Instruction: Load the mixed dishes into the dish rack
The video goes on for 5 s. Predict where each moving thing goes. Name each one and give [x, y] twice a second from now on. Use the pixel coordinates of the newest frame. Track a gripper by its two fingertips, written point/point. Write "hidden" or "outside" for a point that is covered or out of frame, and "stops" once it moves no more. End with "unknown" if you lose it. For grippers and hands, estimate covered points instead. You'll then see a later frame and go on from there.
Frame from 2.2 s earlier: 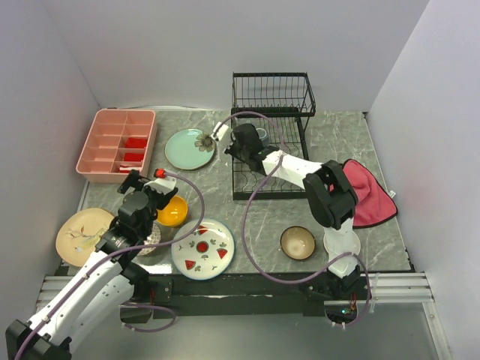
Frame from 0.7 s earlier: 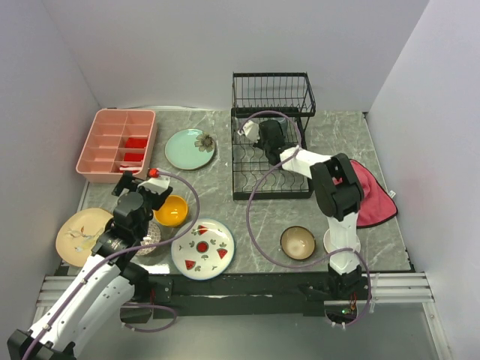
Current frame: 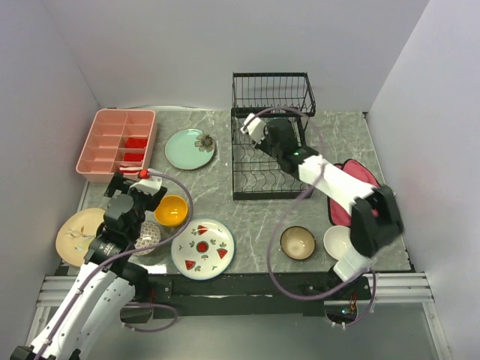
orange bowl: [171, 211] [171, 211] [171, 211] [171, 211] [171, 211] [171, 211] [171, 210] [191, 197] [245, 173] [297, 168] [303, 169]
robot's left gripper: [120, 175]/[149, 185] [153, 172]/[175, 189] [175, 173]/[192, 190] [164, 190]/[180, 207] [169, 202]/[182, 217] [177, 211]/[185, 219] [182, 218]/[185, 221] [192, 197]/[192, 197] [246, 183]/[246, 183] [292, 173]/[292, 173] [300, 170]/[300, 170]
robot's right gripper: [271, 144]/[276, 138] [278, 176]/[294, 166] [289, 177]/[306, 173] [294, 177]/[312, 171] [289, 172]/[307, 167] [294, 175]/[312, 171] [294, 179]/[312, 175] [301, 174]/[320, 170] [316, 171]/[337, 167] [327, 179]/[349, 176] [332, 182]/[355, 180]

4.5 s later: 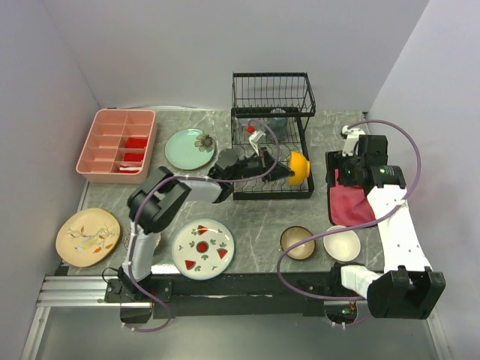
lattice-patterned bowl: [142, 238] [142, 238] [142, 238] [142, 238] [142, 238] [142, 238] [142, 238] [141, 238] [141, 238] [154, 224] [207, 197]
robot's left gripper: [294, 173]/[294, 173] [301, 170]/[301, 170] [299, 169]/[299, 169] [296, 176]/[296, 176] [291, 176]/[294, 175] [273, 169]/[281, 171] [195, 207]/[204, 218] [153, 232]/[164, 243] [149, 245]/[155, 251] [156, 236]/[156, 236] [207, 178]/[207, 178]
robot's right gripper: [327, 179]/[350, 177] [332, 183]/[355, 180] [332, 183]/[356, 181] [332, 183]/[355, 181] [329, 183]/[352, 181] [325, 183]/[347, 181] [320, 175]/[341, 172] [317, 173]/[338, 171] [317, 172]/[339, 170] [316, 174]/[338, 172] [320, 174]/[342, 172]

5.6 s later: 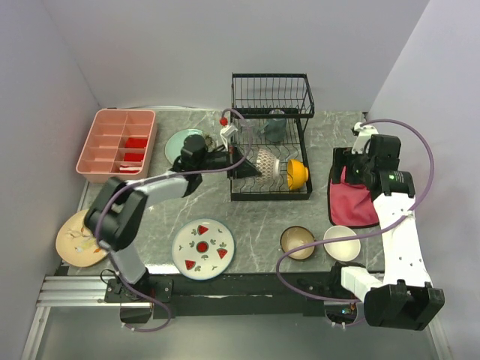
lattice-patterned bowl: [268, 165] [277, 170] [283, 173] [283, 173] [281, 174] stops
dark bowl with tan interior: [298, 243] [298, 243] [298, 243] [298, 243] [298, 243] [298, 243] [298, 243] [298, 243] [298, 242] [298, 240] [284, 215]
robot's left gripper: [261, 173]/[261, 173] [274, 174]/[274, 174] [280, 174]/[280, 174] [278, 173]/[278, 173] [271, 177]/[274, 177] [252, 167]/[256, 176] [273, 216]/[264, 227] [287, 245]/[274, 254] [292, 252]/[283, 257] [286, 252]/[283, 254] [277, 231]/[277, 231]
robot's right gripper: [332, 174]/[356, 172] [338, 180]/[363, 179] [344, 179]/[369, 179] [344, 178]/[369, 179] [342, 178]/[367, 179] [338, 178]/[362, 178] [362, 146]/[388, 153] [370, 139]/[392, 152] [369, 141]/[390, 155] [371, 141]/[388, 157] [374, 140]/[391, 156]

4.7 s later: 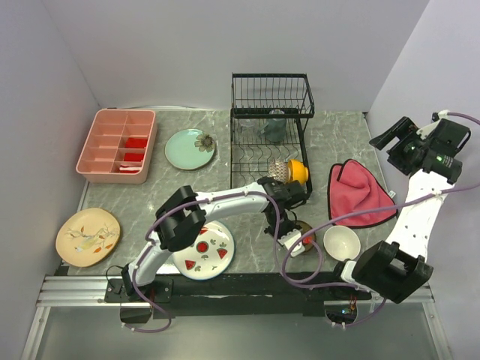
dark bowl with tan interior: [298, 238] [272, 196] [251, 160] [254, 154] [261, 165] [263, 171] [262, 173] stops
robot's left gripper: [286, 248]/[286, 248] [266, 201]/[266, 201] [255, 165]/[255, 165] [253, 147]/[253, 147] [258, 154]/[258, 154] [261, 160]/[261, 159] [258, 159]/[258, 158] [259, 167]/[261, 159] [239, 155]/[247, 145] [227, 169]/[238, 163] [218, 162]/[229, 162]
robot's right gripper: [372, 141]/[389, 158] [375, 140]/[392, 157] [374, 148]/[392, 164] [382, 159]/[405, 173] [386, 166]/[412, 178] [387, 166]/[413, 178] [384, 168]/[410, 181] [381, 167]/[405, 180] [353, 207]/[375, 205] [348, 237]/[365, 224] [345, 243]/[358, 233]

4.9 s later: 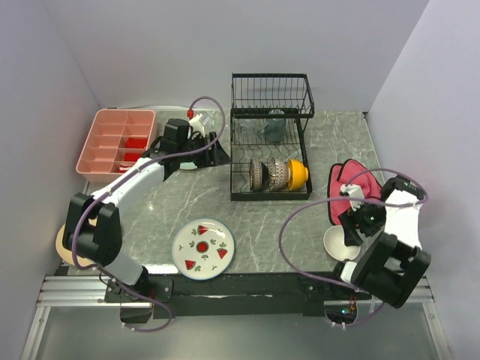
red bowl with white interior: [342, 243] [326, 244] [298, 236] [268, 223] [266, 225] [263, 227] [263, 227] [263, 226] [255, 205] [238, 169] [239, 167]
robot's left gripper: [221, 162]/[232, 161] [210, 159]/[222, 160] [200, 159]/[212, 165] [195, 179]/[204, 190] [220, 209]/[219, 227] [258, 233]/[252, 247] [270, 243]/[266, 254] [264, 242]/[263, 250] [257, 236]/[257, 236] [234, 173]/[234, 173] [241, 159]/[241, 159]
robot's right gripper: [346, 244]/[360, 232] [342, 241]/[346, 236] [302, 220]/[302, 218] [263, 216]/[263, 212] [277, 208]/[280, 190] [311, 202]/[327, 189] [316, 206]/[334, 193] [319, 200]/[338, 189] [321, 197]/[341, 186] [326, 186]/[347, 175] [332, 191]/[353, 180]

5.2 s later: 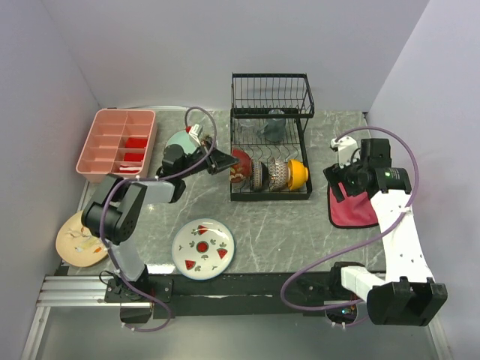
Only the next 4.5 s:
red bowl with white interior: [240, 166] [239, 175] stops
watermelon-patterned plate: [203, 249] [203, 249] [203, 249] [203, 249] [203, 249] [203, 249] [206, 240] [215, 218] [219, 216] [224, 217]
robot's left gripper: [239, 160]/[239, 160] [238, 167]/[238, 167] [235, 169]/[238, 161] [196, 179]/[205, 176] [181, 208]/[188, 212] [181, 218]/[186, 223] [191, 233]/[192, 234] [200, 197]/[200, 197] [203, 194]/[203, 194] [206, 191]/[206, 192]
robot's right gripper: [334, 193]/[356, 182] [336, 193]/[357, 183] [335, 195]/[356, 185] [326, 195]/[346, 184] [286, 212]/[300, 202] [264, 211]/[277, 206] [256, 203]/[270, 200] [248, 222]/[256, 209] [240, 217]/[248, 203] [238, 209]/[240, 205]

